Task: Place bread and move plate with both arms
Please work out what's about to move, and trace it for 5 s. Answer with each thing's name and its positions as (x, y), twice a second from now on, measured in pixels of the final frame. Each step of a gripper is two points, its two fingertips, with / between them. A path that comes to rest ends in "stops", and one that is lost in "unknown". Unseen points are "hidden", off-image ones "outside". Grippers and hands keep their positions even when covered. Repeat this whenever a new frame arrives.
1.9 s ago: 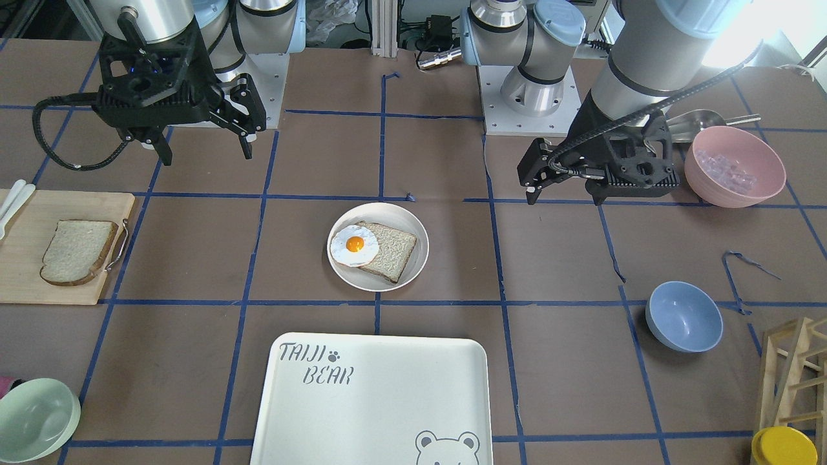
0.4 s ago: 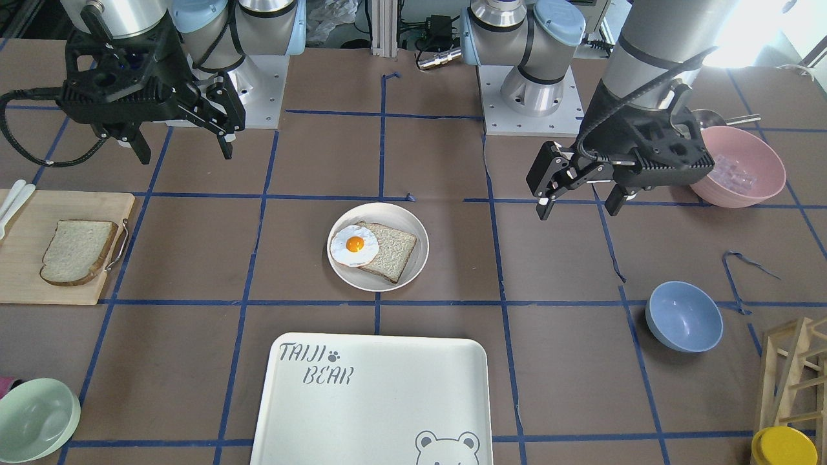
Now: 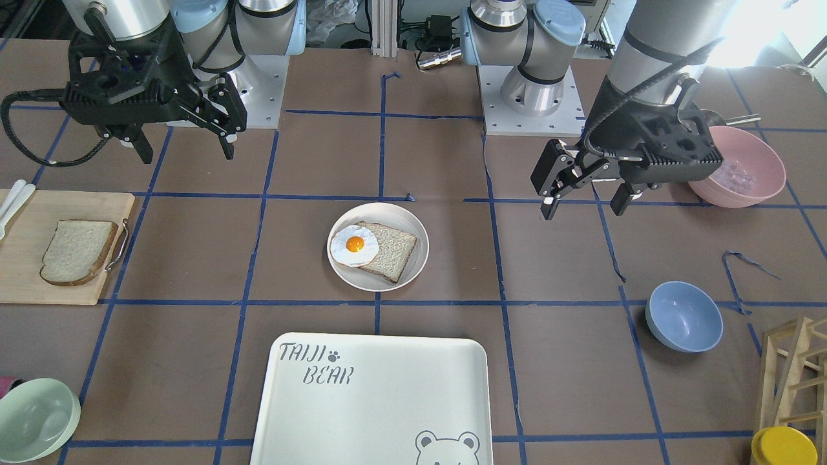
robot's left gripper: (611, 210)/(548, 215) (613, 214)/(550, 219) (606, 215)/(544, 220) (606, 207)/(546, 212) (611, 208)/(550, 215) (610, 219)/(548, 222) (606, 197)/(544, 196) (605, 191)/(543, 190) (598, 178)/(535, 177) (585, 175)/(523, 173) (572, 177)/(511, 174)
robot's right gripper: (228, 155)/(153, 158) (230, 155)/(156, 159) (226, 158)/(153, 162) (175, 176)/(105, 176) (92, 195)/(41, 193) (61, 225)/(23, 224) (67, 242)/(32, 241) (79, 246)/(47, 244) (84, 247)/(55, 246) (74, 247)/(67, 246) (62, 239)/(59, 238)

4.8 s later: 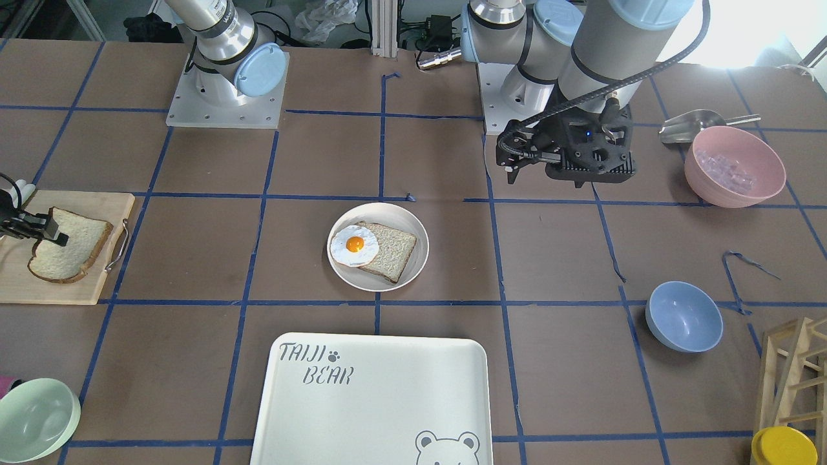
bread slice: (70, 245) (71, 238) (106, 237) (246, 255) (338, 259) (378, 248) (383, 247) (375, 250) (370, 252) stops
robot's left gripper: (574, 181)/(513, 178) (571, 154)/(508, 150) (580, 143)/(516, 139) (584, 143)/(518, 140) (594, 142)/(528, 141) (594, 140)/(528, 139) (592, 139)/(527, 138) (591, 143)/(526, 142) (591, 142)/(526, 141) (582, 151)/(519, 150) (527, 175)/(475, 184)
robot's right gripper: (66, 242)/(63, 242) (67, 232)/(63, 232) (88, 228)/(84, 229) (240, 249)/(236, 250) (360, 249)/(356, 250) (384, 235)/(381, 236) (383, 229)/(379, 230) (372, 235)/(369, 236) (369, 238)/(340, 243) (370, 233)/(328, 237) (338, 215)/(278, 219)

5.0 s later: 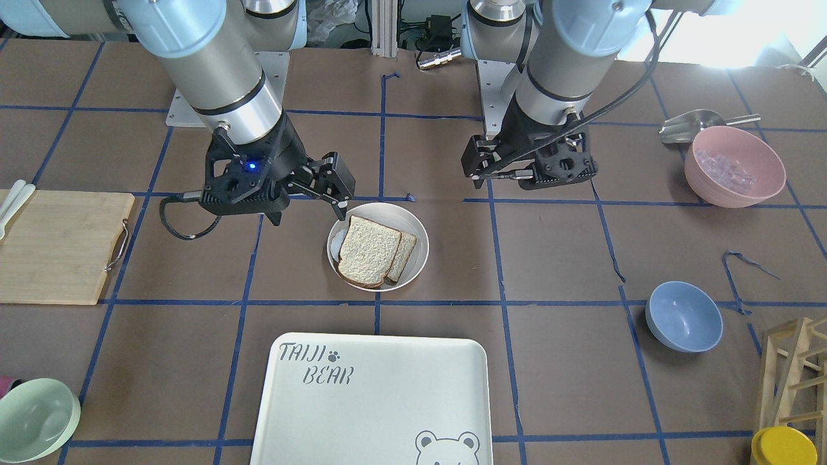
bread slice: (368, 251) (368, 251) (369, 250) (369, 250) (369, 254) (363, 281) (358, 307) (356, 334) (361, 364) (366, 394) (370, 413)
round white plate: (377, 247) (377, 247) (378, 246) (378, 246) (378, 251) (375, 277) (373, 303) (372, 329) (375, 357) (379, 385) (381, 403)
bread slice: (385, 251) (385, 251) (385, 251) (386, 251) (386, 256) (384, 282) (382, 309) (382, 336) (385, 364) (388, 391) (390, 409)
robot's left gripper: (532, 174)/(479, 182) (465, 193)/(423, 208) (444, 210)/(410, 225) (431, 217)/(409, 227) (420, 223)/(418, 224) (425, 235)/(423, 235) (428, 263)/(426, 263) (423, 308)/(422, 308) (422, 356)/(420, 357) (432, 365)/(430, 366) (449, 350)/(427, 361)
robot's right gripper: (341, 216)/(283, 221) (277, 174)/(208, 182) (251, 154)/(180, 160) (234, 157)/(163, 161) stops

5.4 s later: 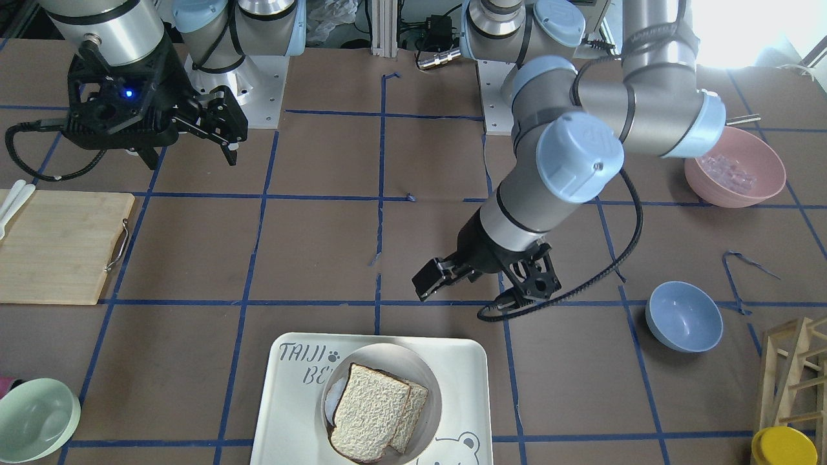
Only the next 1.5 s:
robot's left gripper: (467, 277)/(423, 295) (488, 163)/(435, 170) (539, 132)/(478, 125) (550, 134)/(488, 123)

